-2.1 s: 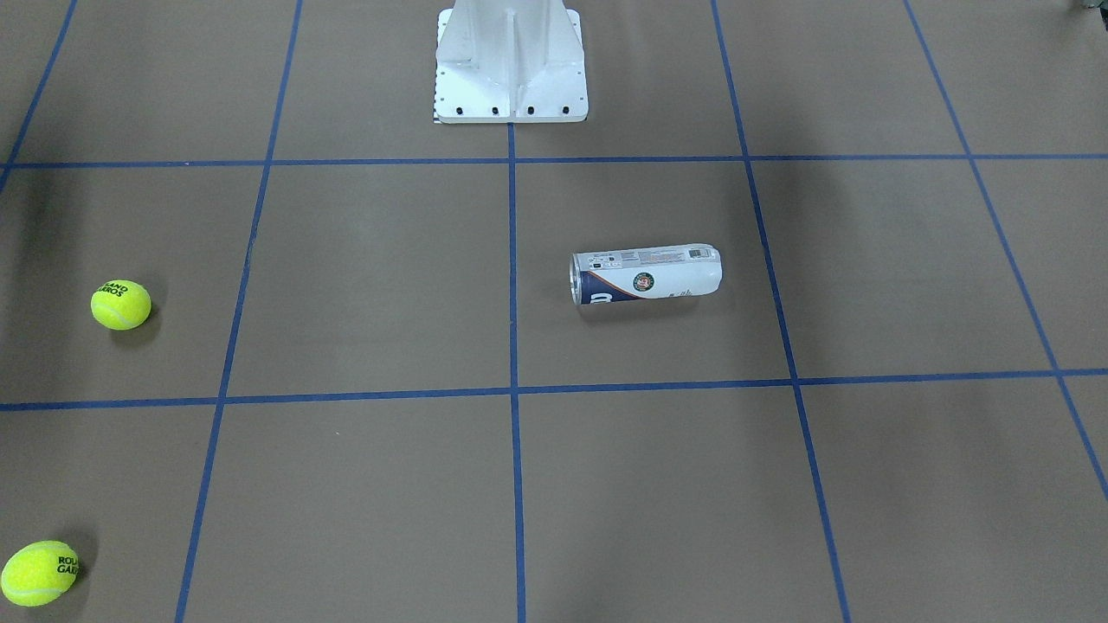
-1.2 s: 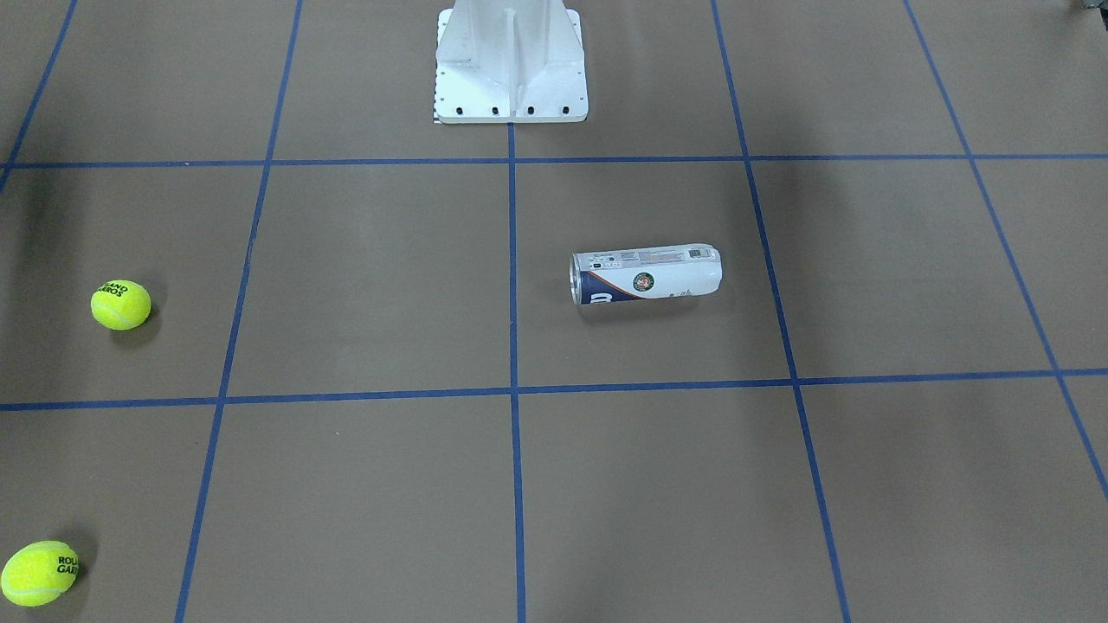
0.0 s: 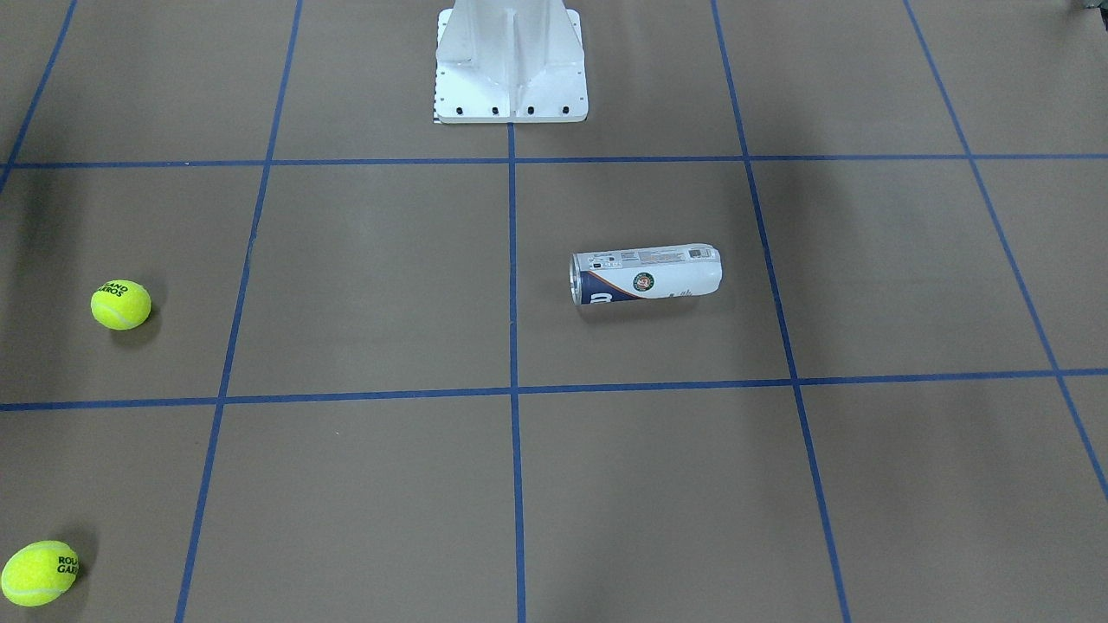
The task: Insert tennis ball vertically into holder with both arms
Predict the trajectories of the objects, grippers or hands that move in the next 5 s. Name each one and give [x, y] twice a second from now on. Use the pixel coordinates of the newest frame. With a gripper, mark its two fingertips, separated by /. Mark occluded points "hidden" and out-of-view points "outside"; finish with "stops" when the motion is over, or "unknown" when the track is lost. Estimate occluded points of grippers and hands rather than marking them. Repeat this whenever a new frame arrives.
robot's left gripper: outside outside outside/[1103, 222] [1095, 266]/[1050, 248] [974, 302]/[928, 271] [799, 300]/[749, 246] [659, 286]/[631, 228] [598, 283]/[580, 229] [584, 286]/[572, 234] stops

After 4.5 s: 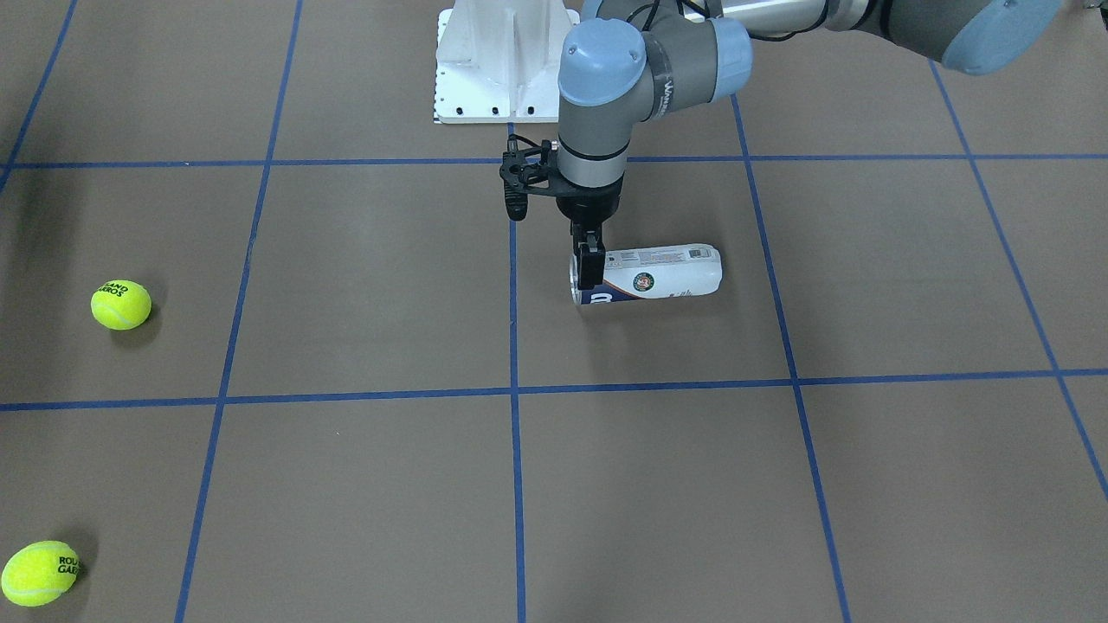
tennis ball can: [646, 273] [646, 273] [646, 273] [646, 273] [646, 273] [645, 273] [642, 272] [607, 277] [557, 285] [507, 293] [484, 291]
robot's left gripper: [585, 288]/[578, 238] [582, 287]/[577, 238] [577, 295]/[572, 246] [580, 301]/[576, 253] [582, 306]/[577, 258] [582, 312]/[577, 264] [580, 310]/[575, 270] [544, 311]/[537, 272] [490, 307]/[473, 267] [466, 316]/[435, 276] [468, 314]/[427, 273]

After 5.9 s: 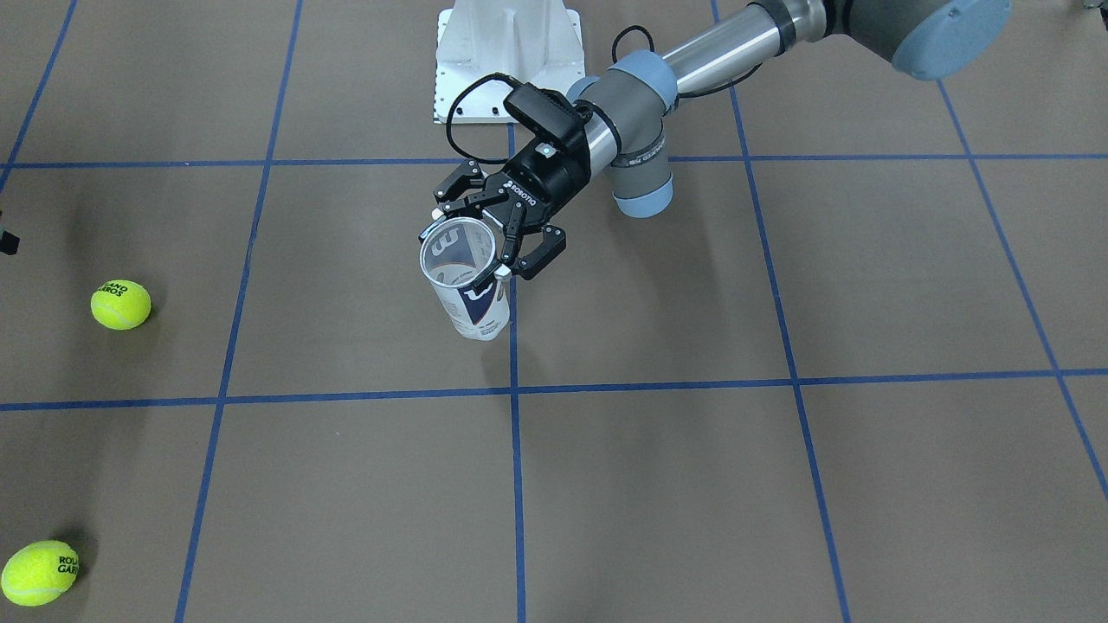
tennis ball can: [467, 279] [469, 281] [471, 282] [473, 284] [475, 284] [478, 287] [481, 289] [485, 291] [489, 291] stops
yellow tennis ball: [121, 305] [119, 305] [116, 306] [116, 307] [127, 309] [167, 303] [207, 298] [252, 287] [306, 268] [360, 250] [397, 239]
robot's left gripper: [470, 288]/[424, 248] [478, 291]/[430, 251] [479, 292]/[431, 253] [479, 292]/[431, 253] [480, 293]/[432, 254] [487, 298]/[440, 260] [491, 302]/[445, 263] [492, 302]/[447, 264] [495, 298]/[450, 260] [500, 299]/[456, 261] [509, 301]/[466, 263]
robot's right gripper: [13, 248]/outside [87, 258]/[17, 266] [132, 280]/[65, 285] [152, 302]/[89, 308] [157, 314]/[112, 319] [166, 326]/[119, 332] [216, 323]/[165, 325] [311, 285]/[258, 281] [376, 263]/[323, 258] [420, 254]/[366, 249] [446, 255]/[391, 250]

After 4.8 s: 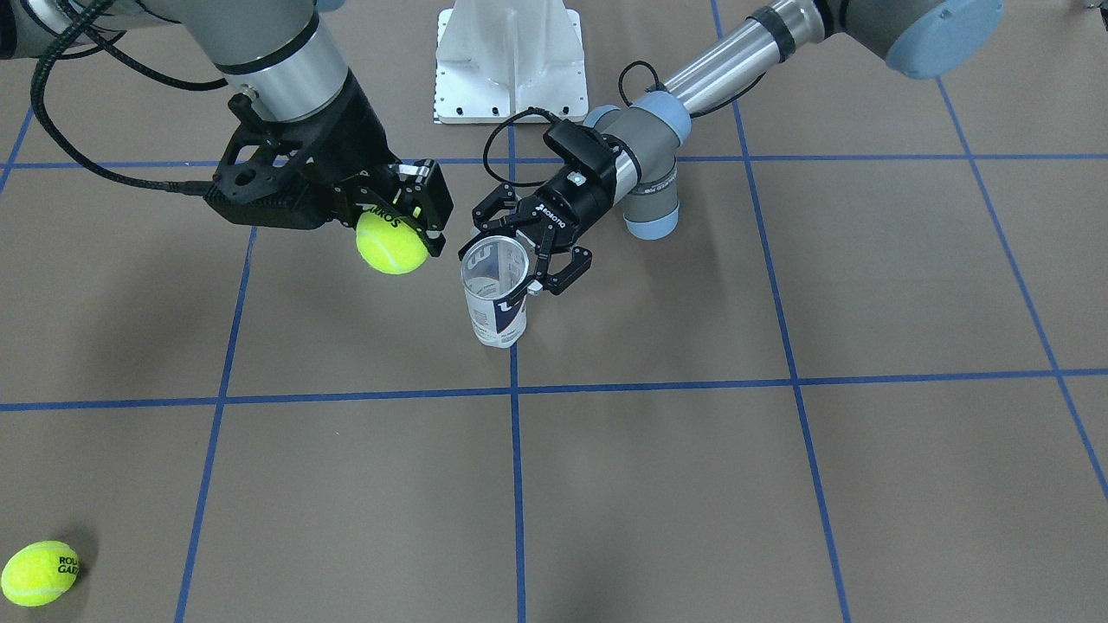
yellow tennis ball: [393, 239] [404, 240] [416, 240] [439, 234] [459, 239] [480, 245] [496, 255] [500, 281] [502, 301] stops
robot's right gripper: [438, 254]/[383, 248] [452, 256]/[397, 250] [458, 254]/[403, 248] [481, 249]/[427, 243] [505, 252]/[452, 245] [517, 259]/[465, 251] [533, 264]/[481, 256] [543, 262]/[480, 253] [546, 258]/[473, 249] [454, 302]/[380, 288] [296, 357]/[218, 343]

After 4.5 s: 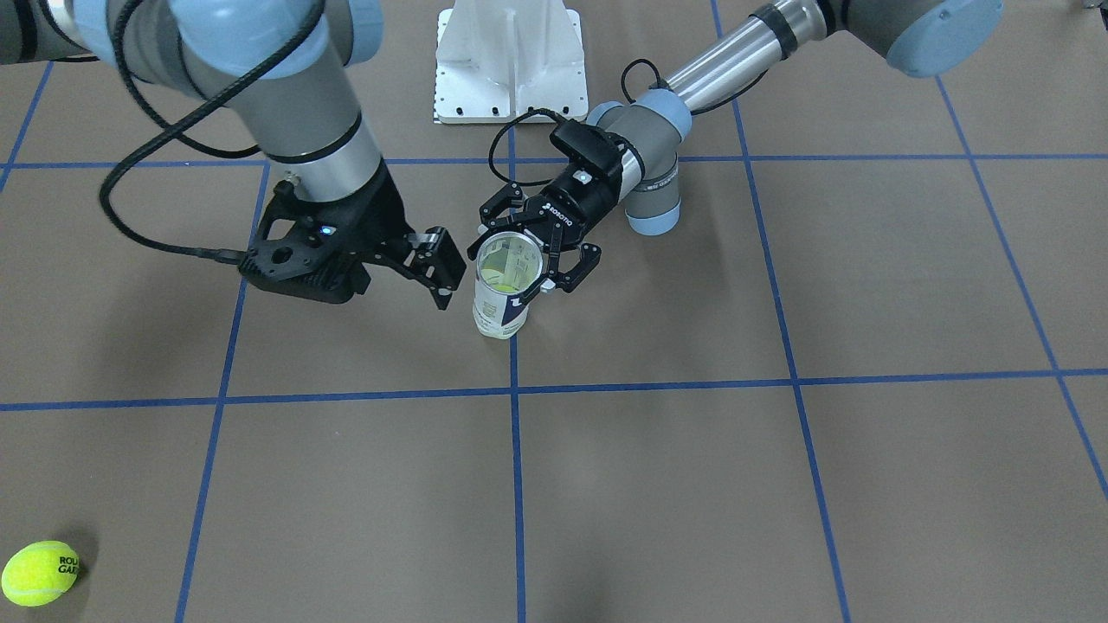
yellow tennis ball: [40, 573] [40, 573] [40, 573] [40, 573] [40, 573] [40, 573] [39, 574] [37, 575] [61, 552] [141, 470] [222, 389]
robot's right gripper: [445, 305]/[370, 292] [284, 361]/[205, 347] [107, 446]/[27, 423] [23, 545]/outside [34, 572]/outside [60, 573]/outside [73, 574]/[3, 554] [74, 580]/[11, 563] [73, 585]/[22, 571] [103, 557]/[54, 540] [236, 424]/[193, 400]

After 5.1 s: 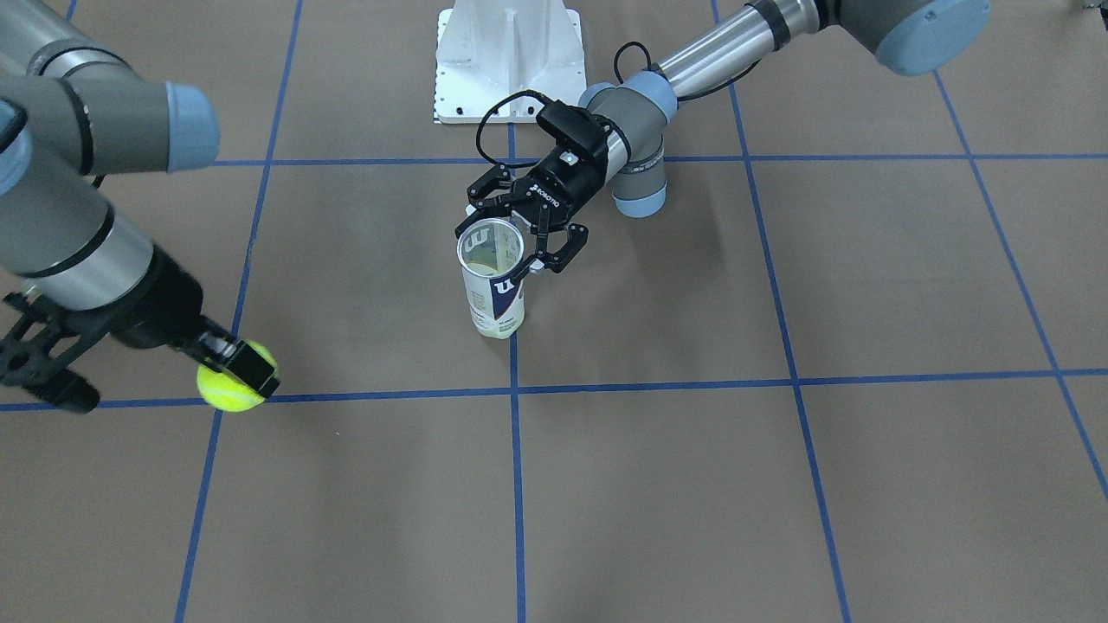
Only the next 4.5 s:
yellow tennis ball: [235, 376] [377, 274] [444, 231] [468, 224] [484, 230] [489, 255] [495, 279] stops
robot's left gripper: [509, 280]/[458, 239] [507, 279]/[456, 238] [507, 279]/[458, 239] [506, 279]/[458, 240] [506, 279]/[458, 240] [506, 279]/[458, 240] [507, 279]/[459, 240] [524, 264]/[471, 220] [648, 245]/[587, 202] [856, 306]/[775, 279]
robot's right gripper: [270, 393]/[228, 370] [430, 268]/[389, 251] [491, 236]/[449, 221] [510, 232]/[467, 218] [511, 236]/[468, 222] [522, 241]/[472, 224] [525, 238]/[464, 219] [468, 254]/[407, 232] [367, 286]/[308, 262] [210, 317]/[144, 302]

